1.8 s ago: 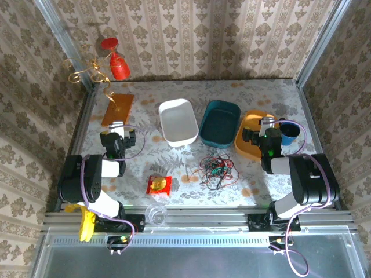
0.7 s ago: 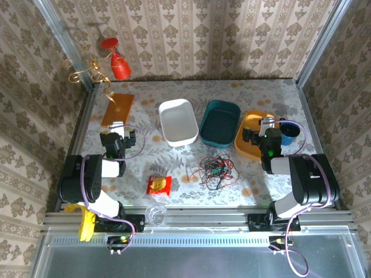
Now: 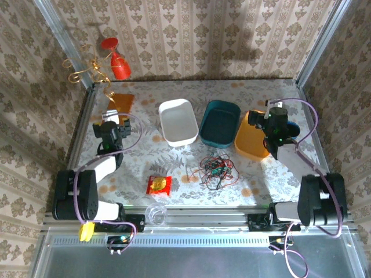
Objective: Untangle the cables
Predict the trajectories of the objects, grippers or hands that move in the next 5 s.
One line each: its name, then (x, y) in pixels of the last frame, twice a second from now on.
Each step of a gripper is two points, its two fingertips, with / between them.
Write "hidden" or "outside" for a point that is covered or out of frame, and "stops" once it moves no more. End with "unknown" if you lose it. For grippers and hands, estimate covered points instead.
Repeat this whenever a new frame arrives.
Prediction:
black cable: (220, 169) (220, 169) (220, 169) (221, 169) (224, 165) (233, 155) (248, 138) (278, 124) (286, 102) (276, 101) (261, 123)
black cable: (217, 175) (217, 175) (217, 175) (217, 175) (218, 174) (222, 172) stops
red cable: (222, 173) (222, 173) (222, 173) (222, 173) (223, 171) (225, 167) (224, 164) (221, 163) stops
bundle of red and green cables: (212, 170) (212, 170) (212, 170) (212, 170) (212, 170) (213, 167) (211, 163) (207, 163) stops
robot's left gripper: (101, 123)/(122, 120) (141, 123)/(162, 128) (188, 136)/(203, 149) (205, 149)/(216, 164) (208, 151)/(218, 166) (213, 157)/(214, 158) (210, 153)/(211, 154) (205, 156)/(205, 157) (202, 156)/(203, 157) stops
robot's right gripper: (254, 113)/(273, 114) (220, 139)/(238, 137) (220, 156)/(236, 153) (227, 163)/(227, 162) (229, 152)/(229, 152) (243, 133)/(243, 133) (276, 124)/(277, 125) (304, 119)/(304, 119) (308, 95)/(309, 96) (293, 87)/(294, 87) (271, 122)/(271, 122)

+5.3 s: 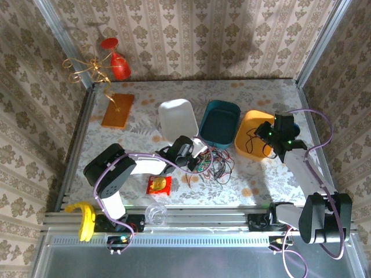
black cable: (253, 139) (252, 124) (257, 112) (254, 129) (251, 139) (252, 142) stops
black cable: (221, 170) (221, 170) (221, 170) (221, 170) (221, 170) (221, 170) (220, 169) (219, 169) (220, 169) (223, 168) (234, 161)
black cable: (217, 166) (217, 166) (217, 166) (217, 166) (217, 166) (217, 166) (216, 166) (216, 165) (216, 165) (216, 164) (218, 158)
robot's right gripper: (260, 129)/(260, 129) (259, 116)/(260, 116) (275, 85)/(276, 86) (263, 121)/(263, 121) (266, 134)/(266, 134) (263, 129)/(271, 135) (227, 147)/(235, 148) (227, 174)/(235, 174) (226, 178)/(234, 178) (235, 175)/(235, 175) (261, 154)/(262, 154)

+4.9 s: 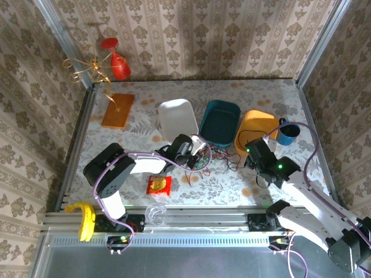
black cable: (232, 162) (243, 155) (260, 134) (274, 104) (281, 83) (260, 116) (254, 127) (254, 130) (253, 137) stops
black cable: (217, 158) (219, 158) (219, 156) (219, 157) (217, 166) stops
robot's right gripper: (255, 158)/(256, 158) (286, 132)/(286, 133) (303, 107)/(304, 107) (310, 70)/(310, 70) (313, 61)/(314, 61) (283, 93)/(283, 93) (279, 110)/(280, 110) (281, 119)/(281, 119) (273, 133)/(273, 133) (255, 136)/(260, 136) (252, 122)/(263, 122)

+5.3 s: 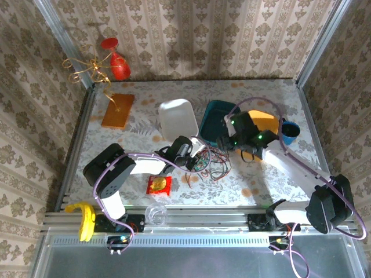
black cable: (217, 158) (225, 142) (232, 125) (240, 115) (248, 128) (254, 140) stops
black cable: (216, 166) (215, 166) (215, 166) (215, 166) (215, 166) (215, 166) (215, 166) (215, 166) (222, 159) (228, 152) (258, 119)
robot's right gripper: (221, 141)/(231, 139) (221, 155)/(222, 155) (228, 132)/(228, 132) (262, 110)/(263, 110) (267, 122)/(267, 123) (259, 131)/(266, 134) (252, 132)/(260, 134) (221, 166)/(228, 165) (227, 162)/(227, 162) (246, 140)/(247, 140) (275, 120)/(276, 121)

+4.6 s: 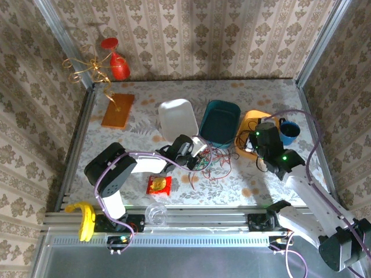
black cable: (233, 145) (259, 118) (264, 119) (256, 134) stops
red cable: (219, 164) (219, 164) (219, 164) (219, 164) (219, 164) (219, 164) (220, 164) (221, 164) (226, 149) (243, 134) (288, 100)
robot's right gripper: (252, 136)/(252, 136) (280, 116)/(281, 116) (281, 116)/(281, 116) (271, 133)/(271, 133) (267, 130)/(275, 135) (238, 137)/(246, 139) (224, 168)/(232, 168) (230, 168)/(230, 168) (245, 142)/(246, 142) (285, 116)/(286, 116) (307, 92)/(307, 93)

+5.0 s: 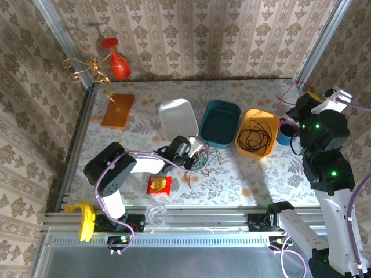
red cable: (288, 100) (244, 99) (217, 99) (219, 100) (221, 102) (221, 105) (218, 113) (218, 114) (219, 117) (220, 121) (221, 125)
robot's right gripper: (307, 93)/(308, 93) (273, 69)/(274, 69) (239, 98)/(239, 99) (234, 73)/(234, 73) (237, 63)/(237, 63) (238, 87)/(238, 88) (231, 114)/(232, 114) (238, 118)/(238, 118) (240, 110)/(241, 110) (227, 117)/(232, 116) (231, 106)/(241, 106)

